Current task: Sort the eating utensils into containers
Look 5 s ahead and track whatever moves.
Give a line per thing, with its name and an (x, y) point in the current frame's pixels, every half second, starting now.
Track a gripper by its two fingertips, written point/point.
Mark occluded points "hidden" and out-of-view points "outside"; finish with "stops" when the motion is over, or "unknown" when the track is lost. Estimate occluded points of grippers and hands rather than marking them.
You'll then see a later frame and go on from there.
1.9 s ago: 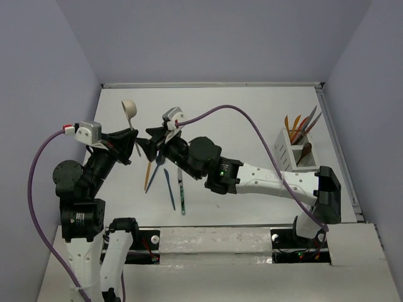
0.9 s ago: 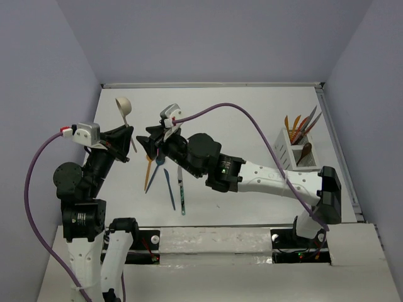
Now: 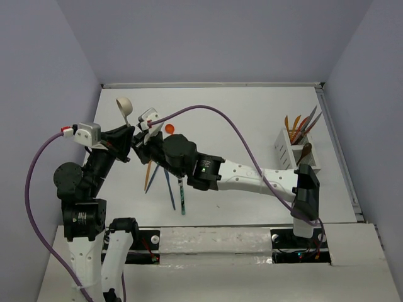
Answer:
beige spoon: (126, 117) (213, 98) (320, 98) (324, 108) (328, 134) (327, 138) (323, 143) (316, 148) (313, 149) stops
robot's left gripper: (132, 125)/(133, 125) (113, 127)/(140, 133) (117, 136)/(143, 143) (120, 137)/(145, 145) (120, 137)/(145, 145) (120, 137)/(145, 145) (120, 137)/(145, 145) (120, 137)/(145, 145) (120, 137)/(145, 145) (111, 139)/(136, 143) (110, 139)/(135, 143)
robot's right gripper: (127, 138)/(127, 138) (204, 119)/(205, 118) (298, 111)/(299, 111) (309, 121)/(310, 121) (308, 149)/(308, 149) (309, 150)/(309, 150) (307, 148)/(312, 151) (313, 131)/(324, 138) (280, 116)/(292, 120) (181, 170)/(193, 165) (177, 194)/(187, 189)

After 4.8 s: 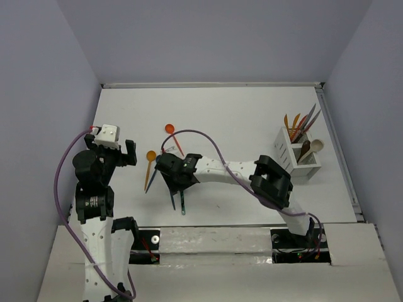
steel knife with green handle: (181, 187) (182, 186) (195, 190) (281, 101) (309, 104) (306, 112) (295, 121) stops
red-orange spoon: (173, 137) (173, 137) (173, 137) (173, 137) (173, 137) (173, 137) (173, 137) (173, 137) (173, 137) (179, 138) (210, 143)
robot's right gripper: (175, 191)/(187, 184) (181, 193)/(185, 191) (196, 193)/(198, 193) (269, 114)/(271, 114) (303, 110)/(305, 111) (302, 120)/(304, 121) (291, 108)/(305, 113) (179, 105)/(190, 100) (168, 142)/(178, 134) (175, 137)/(175, 137) (211, 152)/(211, 152)

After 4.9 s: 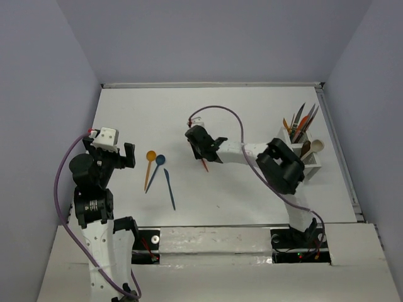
red-orange spoon: (198, 151) (260, 113) (321, 127) (317, 138) (317, 140) (320, 133) (317, 144) (308, 150) hidden (309, 150) (309, 150)
robot's left gripper: (109, 140)/(134, 144) (110, 139)/(135, 145) (112, 139)/(137, 145) (113, 139)/(138, 146) (112, 139)/(137, 146) (113, 140)/(138, 146) (113, 139)/(137, 146) (112, 139)/(137, 145) (112, 134)/(130, 142) (135, 158)/(147, 166) (141, 163)/(152, 170)
robot's right gripper: (199, 150)/(199, 150) (260, 115)/(260, 115) (319, 131)/(319, 131) (315, 142)/(315, 142) (314, 144)/(314, 144) (318, 136)/(318, 136) (314, 148)/(315, 148) (314, 142)/(325, 152) (284, 109)/(296, 112) (253, 131)/(265, 131) (254, 140)/(266, 140)

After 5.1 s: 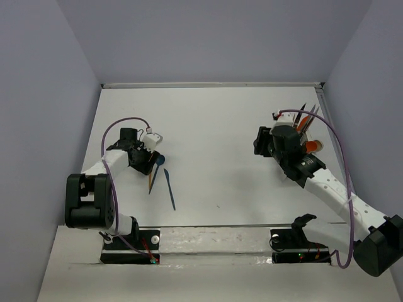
yellow spoon: (150, 165) (149, 165) (144, 156) (130, 121) (136, 123) (138, 129) (157, 131) (237, 131) (318, 135) (315, 138) (314, 140)
robot's left gripper: (142, 163)/(152, 170) (144, 163)/(154, 170) (144, 162)/(144, 162) (130, 127)/(130, 127) (142, 131)/(142, 131) (141, 135)/(141, 135) (142, 136)/(142, 136) (129, 133)/(152, 142) stops
robot's right gripper: (254, 141)/(266, 141) (254, 142)/(266, 142) (255, 142)/(266, 142) (231, 153)/(245, 148) (152, 158)/(164, 144) (135, 153)/(146, 144) (137, 148)/(137, 148) (237, 127)/(237, 127) (312, 139)/(312, 139) (306, 145)/(306, 145) (305, 147)/(305, 147)

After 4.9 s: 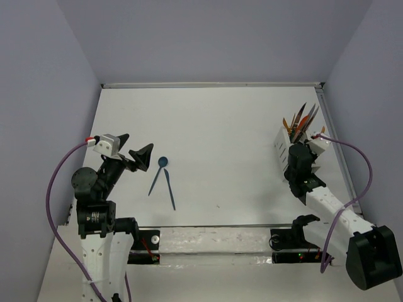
yellow spoon: (315, 138) (311, 143) hidden (304, 164) (303, 165) hidden (302, 165) (302, 165) hidden (302, 165) hidden
blue plastic knife: (170, 188) (170, 188) (170, 188) (170, 188) (170, 188) (170, 188) (170, 188) (174, 188) (203, 194) (218, 180) (311, 102)
robot's left gripper: (129, 134)/(152, 143) (129, 134)/(152, 143) (129, 134)/(152, 143) (129, 134)/(153, 143) (126, 133)/(150, 141) (110, 133)/(136, 135) (104, 135)/(130, 135) stops
robot's right gripper: (304, 147)/(305, 147) (303, 148)/(307, 150) (301, 145)/(312, 153) (308, 134)/(323, 146) (279, 108)/(301, 117) (182, 146)/(202, 138) (163, 190)/(174, 180) (172, 192)/(180, 186) (207, 198)/(207, 198) (220, 182)/(220, 182) (296, 112)/(296, 112)

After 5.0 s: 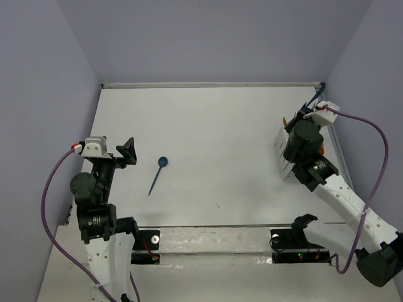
blue plastic knife: (311, 101) (308, 108) (306, 120) (305, 128) hidden hidden hidden hidden (305, 130) stops
blue spoon: (159, 172) (159, 172) (159, 172) (159, 172) (159, 172) (159, 172) (159, 171) (161, 167) (162, 135) (157, 124) (151, 126)
robot's left gripper: (106, 136)/(132, 137) (106, 136)/(133, 137) (107, 135)/(133, 137) (111, 135)/(137, 138) (119, 133)/(141, 140) (131, 156)/(148, 168) (149, 177)/(161, 191) (157, 174)/(157, 174) (155, 136)/(155, 136) (154, 136)/(154, 136) (150, 139)/(150, 139)
robot's right gripper: (296, 112)/(296, 112) (305, 118)/(305, 118) (296, 131)/(296, 132) (289, 125)/(304, 131) (284, 122)/(305, 128) (277, 132)/(299, 137) (276, 133)/(298, 138) (274, 134)/(296, 138) (257, 131)/(272, 128) (196, 143)/(202, 135) (151, 136)/(163, 128)

